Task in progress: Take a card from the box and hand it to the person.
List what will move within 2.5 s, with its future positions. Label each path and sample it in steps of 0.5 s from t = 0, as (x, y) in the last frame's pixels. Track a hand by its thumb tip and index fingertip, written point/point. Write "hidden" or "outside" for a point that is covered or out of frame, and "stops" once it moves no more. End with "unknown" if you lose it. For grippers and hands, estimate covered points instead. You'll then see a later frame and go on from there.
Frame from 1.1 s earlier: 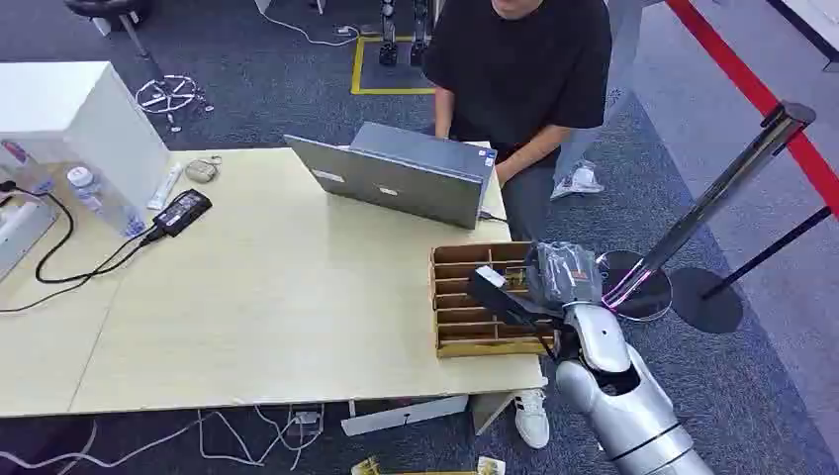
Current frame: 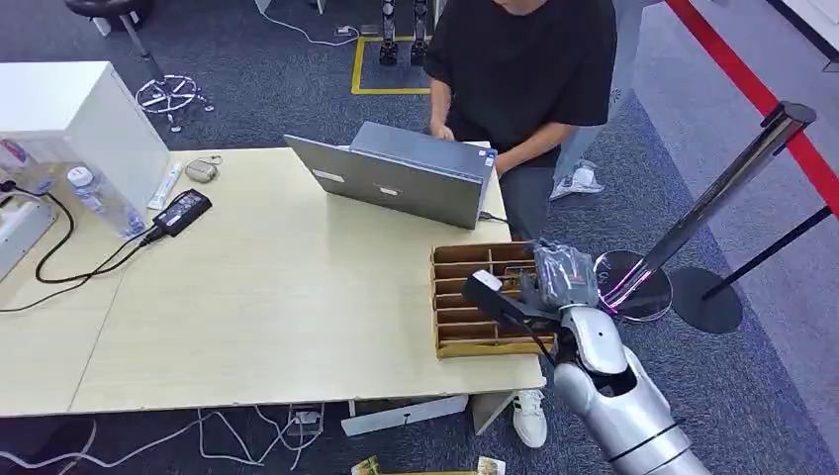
small yellow-brown card: (519, 279) (519, 279) (519, 279) (517, 277) (518, 263) (523, 247)
five-fingered robot hand: (524, 281)/(534, 262) (520, 285)/(524, 268) (518, 283)/(520, 272) (518, 280)/(521, 270) (521, 264)/(526, 253) (527, 247)/(532, 235)

